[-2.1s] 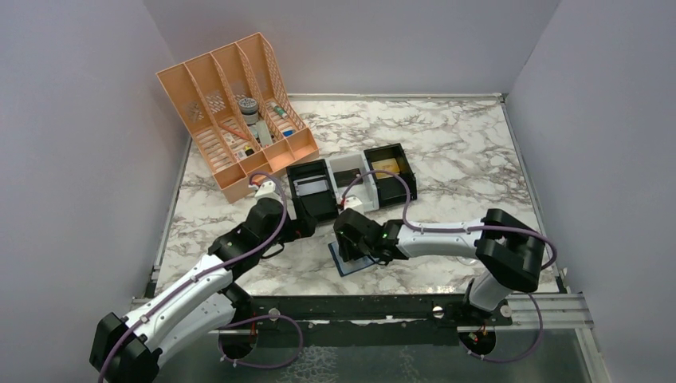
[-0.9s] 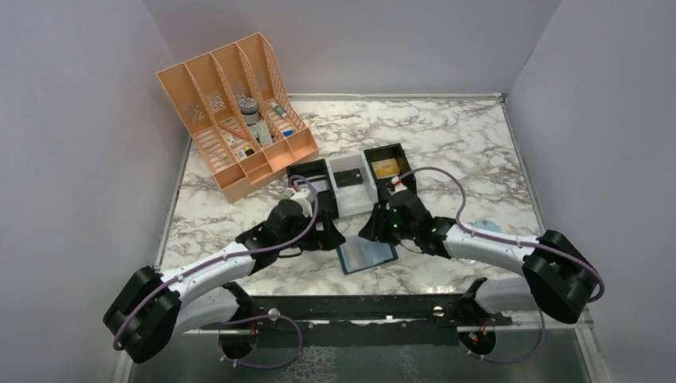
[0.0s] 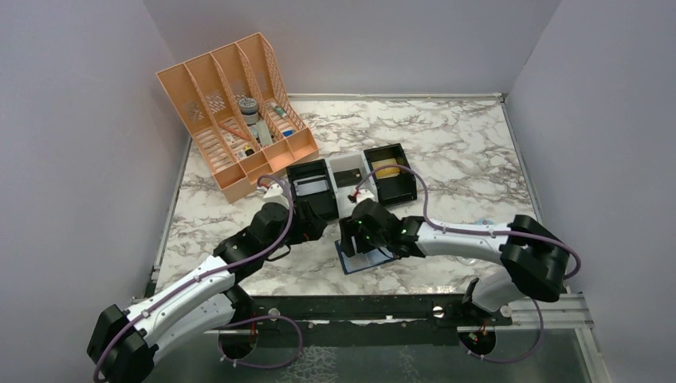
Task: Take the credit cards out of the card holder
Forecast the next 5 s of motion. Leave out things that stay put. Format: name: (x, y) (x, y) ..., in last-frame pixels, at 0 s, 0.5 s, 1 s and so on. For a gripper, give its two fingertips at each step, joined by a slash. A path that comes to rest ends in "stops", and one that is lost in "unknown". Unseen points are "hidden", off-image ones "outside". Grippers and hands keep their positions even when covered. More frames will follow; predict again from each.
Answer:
blue card holder: (367, 253) (367, 253) (370, 253) (373, 252) (376, 252) (377, 252) (379, 250) (384, 247) (390, 246) stops
gold credit card: hidden hidden (360, 254) (361, 254) (364, 254) (365, 255) (367, 253) (373, 250) (378, 249) stops
robot's left gripper: (302, 226)/(326, 222) (297, 228)/(322, 223) (302, 230)/(327, 226) (342, 246)/(362, 250) (361, 247)/(379, 251) (364, 249)/(381, 252) (373, 249)/(389, 251) (384, 243)/(399, 245) (396, 245)/(409, 247) (389, 237)/(403, 242) (399, 247)/(410, 251)
robot's right gripper: (342, 245)/(358, 239) (346, 247)/(359, 242) (355, 243)/(360, 242) (362, 239)/(366, 240) (363, 239)/(367, 240) (364, 239)/(368, 240) (365, 234)/(373, 236) (391, 212)/(403, 218) (399, 212)/(404, 215) (390, 229)/(392, 229) (399, 224)/(404, 225)

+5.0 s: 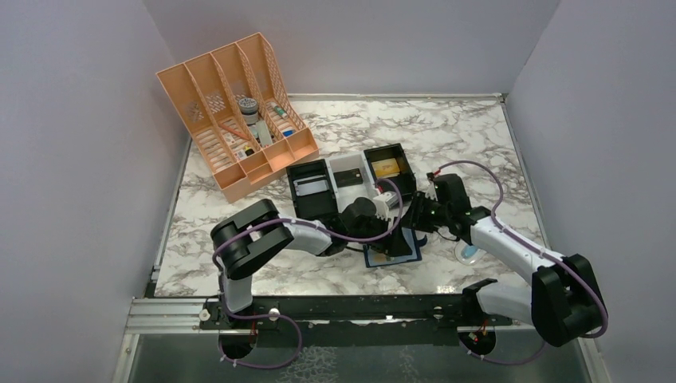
robot's left gripper: (400, 247)/(412, 252) (407, 250)/(417, 253) (398, 238)/(410, 244) (335, 221)/(358, 223) (305, 224)/(331, 219) (305, 224)/(332, 220) (326, 229)/(350, 229) (357, 240)/(373, 243) (367, 248)/(378, 250) (371, 250)/(377, 251) (383, 243)/(392, 245)
robot's right gripper: (399, 223)/(405, 225) (401, 224)/(403, 224) (401, 232)/(406, 233) (378, 237)/(389, 236) (368, 241)/(385, 238) (369, 242)/(383, 241) (363, 237)/(375, 238) (363, 236)/(373, 237) (364, 236)/(375, 237) (366, 238)/(378, 239) (388, 219)/(403, 224)

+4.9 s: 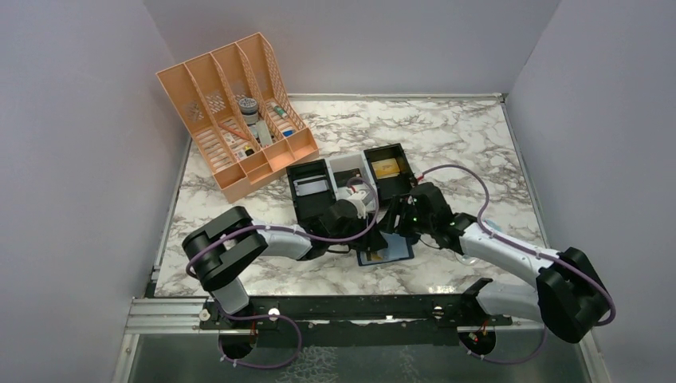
gold credit card: (374, 249) hidden hidden (409, 246) (410, 251) (411, 252) (396, 251) (392, 250) stops
robot's left gripper: (380, 243)/(387, 245) (394, 249)/(408, 254) (405, 252)/(418, 260) (401, 254)/(414, 261) (395, 251)/(410, 259) (399, 251)/(412, 257) (386, 253)/(400, 257) (363, 239)/(379, 241) (368, 243)/(384, 246) (377, 247)/(387, 247) (376, 251)/(384, 251)
robot's right gripper: (379, 225)/(394, 229) (397, 217)/(410, 222) (402, 221)/(416, 227) (403, 225)/(412, 229) (408, 239)/(417, 243) (410, 242)/(420, 247) (391, 237)/(399, 241) (385, 233)/(396, 236) (391, 234)/(395, 235) (391, 244)/(392, 244) (390, 243)/(391, 244)

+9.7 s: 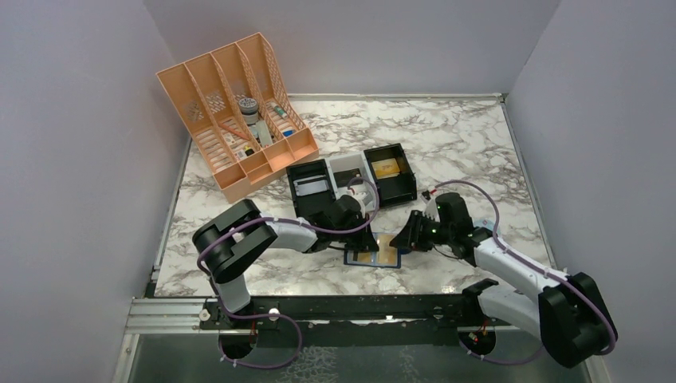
gold credit card: (387, 250) (387, 250) (386, 250) (382, 249) (379, 248) (381, 249) (379, 248) (372, 246) (369, 244) (368, 239) (366, 234)
robot's left gripper: (378, 248)/(378, 248) (377, 248)/(377, 248) (375, 248)/(379, 248) (376, 248)/(376, 248) (371, 247)/(373, 247) (377, 247)/(378, 247) (378, 247)/(378, 247) (369, 244)/(369, 244) (364, 244)/(364, 244) (363, 240)/(363, 240) (363, 232)/(363, 232)
robot's right gripper: (391, 244)/(395, 245) (391, 250)/(394, 251) (390, 250)/(393, 251) (390, 250)/(392, 251) (390, 250)/(392, 251) (389, 249)/(392, 250) (389, 249)/(391, 250) (386, 236)/(392, 238) (382, 235)/(388, 236) stops

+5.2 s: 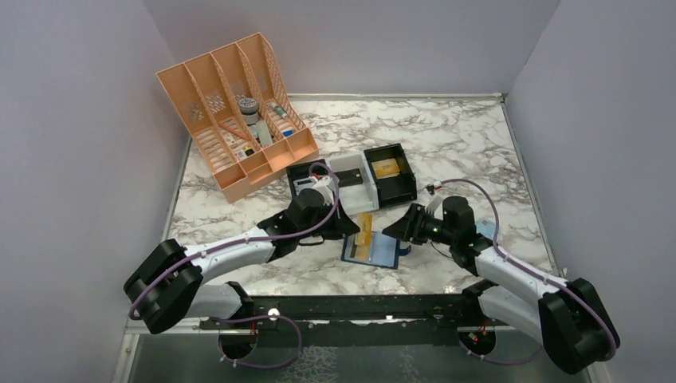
gold credit card: (364, 230) (362, 224) (360, 218) (360, 214) (363, 212) (365, 210) (382, 185) (399, 158) hidden hidden hidden
robot's left gripper: (360, 229)/(360, 229) (358, 220)/(358, 220) (343, 212)/(343, 212) (354, 214)/(354, 214) (357, 212)/(357, 212) (358, 210)/(358, 210) (342, 213)/(355, 213) (329, 220)/(348, 219) (322, 215)/(343, 215) stops
robot's right gripper: (384, 230)/(390, 232) (383, 206)/(390, 206) (372, 206)/(378, 205) (370, 212)/(371, 211) (367, 212)/(367, 211) (367, 212)/(367, 212) (381, 179)/(381, 179) (399, 158)/(399, 158) (391, 158)/(391, 158) (385, 157)/(385, 157) (385, 162)/(385, 161)

